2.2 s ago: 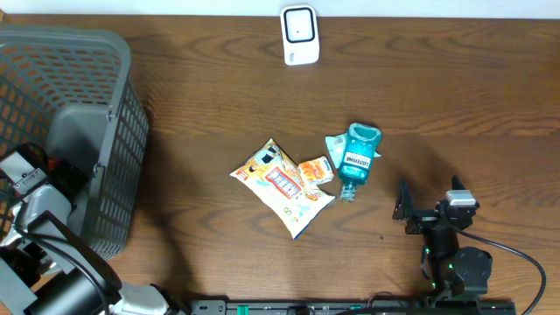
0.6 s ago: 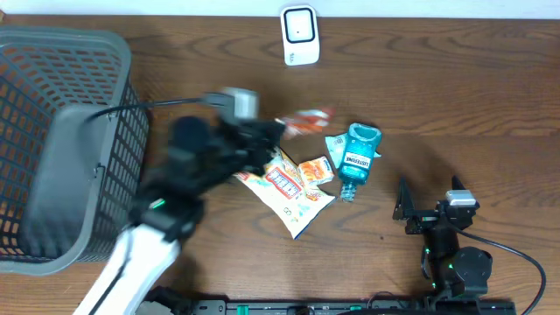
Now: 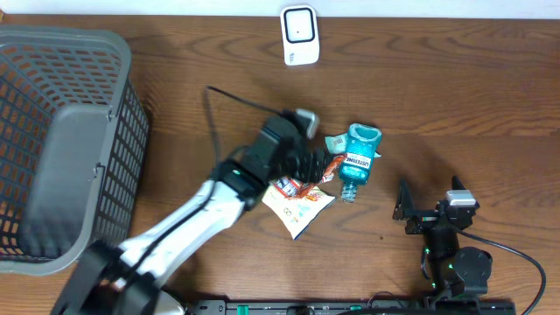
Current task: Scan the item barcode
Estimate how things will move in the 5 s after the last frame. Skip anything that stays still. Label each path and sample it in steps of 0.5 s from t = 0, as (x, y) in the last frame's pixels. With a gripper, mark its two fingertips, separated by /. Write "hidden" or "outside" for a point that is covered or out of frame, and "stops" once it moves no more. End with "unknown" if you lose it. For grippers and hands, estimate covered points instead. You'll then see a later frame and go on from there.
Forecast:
robot's left gripper: (305, 138)/(334, 149) (197, 7)/(264, 28) (140, 19)/(216, 36) (86, 77)/(181, 103) outside/(99, 191) outside outside outside outside/(87, 265) (85, 191)/(157, 191) (105, 183)/(170, 186)
robot's right gripper: (404, 179)/(451, 178) (404, 179)/(451, 178) (404, 179)/(451, 178) (404, 179)/(451, 178) (404, 179)/(451, 178) (400, 179)/(442, 178) (366, 202)/(384, 193) (358, 215)/(372, 200) (385, 191)/(415, 197) (346, 172)/(391, 172) (333, 173)/(372, 171)

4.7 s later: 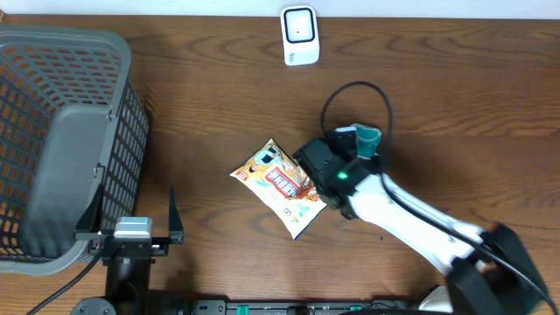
teal mouthwash bottle: (358, 159) (358, 159) (359, 160) (355, 166) (334, 190) (322, 205) (320, 208) (319, 209) (319, 209) (319, 209) (341, 210)
red snack bar: (316, 179) (313, 178) (306, 176) (295, 173) (275, 180) (266, 186) (265, 186) stops
yellow and white snack bag: (283, 188) (283, 188) (283, 188) (283, 188) (266, 197) (254, 203) (253, 204) (253, 204) (253, 204) (250, 204) (248, 204)
small orange packet: hidden hidden hidden (308, 170) (296, 179) (287, 185) (286, 185) (286, 185) stops
light teal wipes pack: hidden (352, 149) (352, 149) (350, 148) (331, 152) (321, 156) (324, 157) stops
robot's right gripper: (331, 171)/(373, 167) (335, 173)/(373, 171) (348, 168)/(371, 168) (343, 170)/(360, 167) (318, 202)/(328, 198) (313, 209)/(336, 203) (307, 196)/(331, 192) (310, 198)/(352, 195) (307, 225)/(343, 224) (305, 217)/(323, 217) (317, 227)/(325, 227)

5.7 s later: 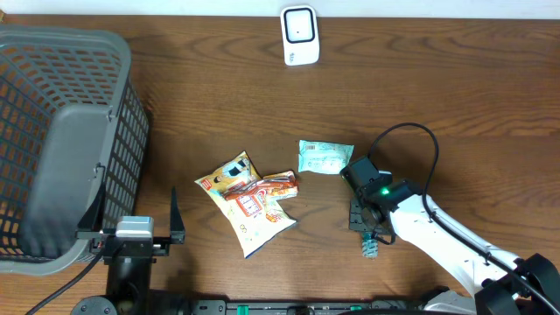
teal mouthwash bottle: (372, 212) (367, 198) (370, 193) (345, 200) (325, 205) (308, 209) (302, 203) (315, 144) (326, 85) (339, 83) (341, 83)
light teal wipes pack: (326, 157) (326, 157) (326, 157) (316, 155) stops
robot's right gripper: (363, 220)/(376, 221) (358, 200)/(373, 202) (364, 193)/(370, 193) (343, 198)/(349, 197) (326, 205)/(329, 202) (305, 209)/(304, 207) (304, 202)/(305, 200) (318, 145)/(322, 143) (325, 63)/(331, 60) (313, 36)/(321, 30) (356, 44)/(385, 37)

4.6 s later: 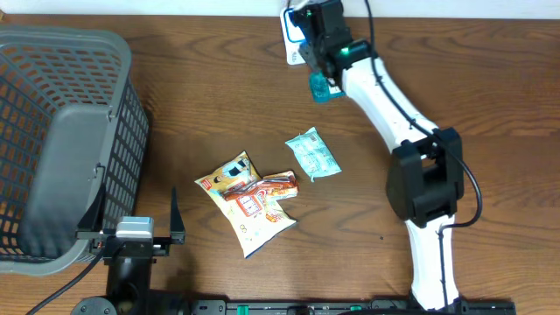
teal mouthwash bottle: (341, 83) (341, 83) (341, 83) (343, 85) (351, 100) (343, 120) (317, 133) (317, 135) (315, 135) (317, 134) (320, 134)
light teal wipes pack: (313, 154) (313, 154) (313, 154) (313, 154) (313, 154) (310, 156) (303, 159) (303, 159) (303, 159) (303, 159) (295, 158)
robot's right gripper: (313, 48)/(331, 35) (355, 51)/(386, 49) (359, 58)/(385, 82) (344, 67)/(370, 92) (349, 103)/(373, 116) (336, 130)/(358, 132) (303, 146)/(325, 141) (283, 134)/(317, 115) (290, 126)/(322, 109) (311, 122)/(319, 117) (305, 126)/(316, 124)

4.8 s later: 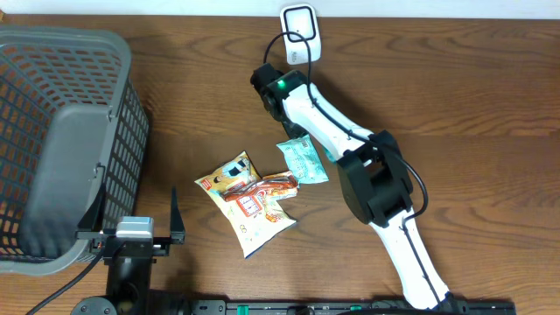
teal mouthwash bottle: (321, 133) (318, 135) (321, 126) (324, 117) (325, 115) (321, 120) (318, 126) (316, 132) (314, 136) (310, 134) (306, 112)
red snack bar: (258, 188) (248, 192) (246, 194) (245, 195) (245, 195) (245, 195) (245, 195) (243, 196) (241, 199) stops
yellow and white snack bag: (246, 204) (237, 209) (236, 210) (235, 211) (235, 211) (235, 211) (235, 211) (233, 212) (231, 214) stops
small orange packet: (280, 186) (268, 186) (267, 186) (265, 187) (265, 187) (265, 187) (265, 187) (263, 188) (261, 190) stops
light teal wipes pack: (303, 159) (284, 156) (282, 156) (279, 156) (279, 156) (279, 156) (279, 156) (277, 157) (276, 159) stops
robot's right gripper: (311, 127)/(320, 122) (324, 120)/(333, 126) (333, 131)/(333, 139) (339, 112)/(341, 125) (347, 108)/(353, 126) (343, 112)/(348, 122) (332, 114)/(341, 127) (325, 120)/(329, 123) (320, 121)/(328, 128) (321, 129)/(326, 133) (315, 96)/(320, 102)

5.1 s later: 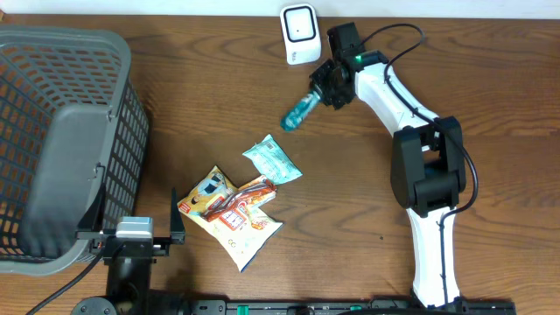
teal mouthwash bottle: (305, 105) (297, 88) (310, 44) (301, 31) (299, 37) (355, 60) (501, 107) (528, 135) (555, 164) (555, 168) (555, 173)
robot's right gripper: (313, 86)/(317, 92) (305, 67)/(309, 74) (325, 17)/(327, 24) (315, 9)/(317, 16) (302, 10)/(307, 15) (354, 20)/(363, 23) (527, 71)/(539, 73) (557, 135)/outside (556, 144)/outside (453, 89)/(453, 89) (347, 121)/(347, 121)

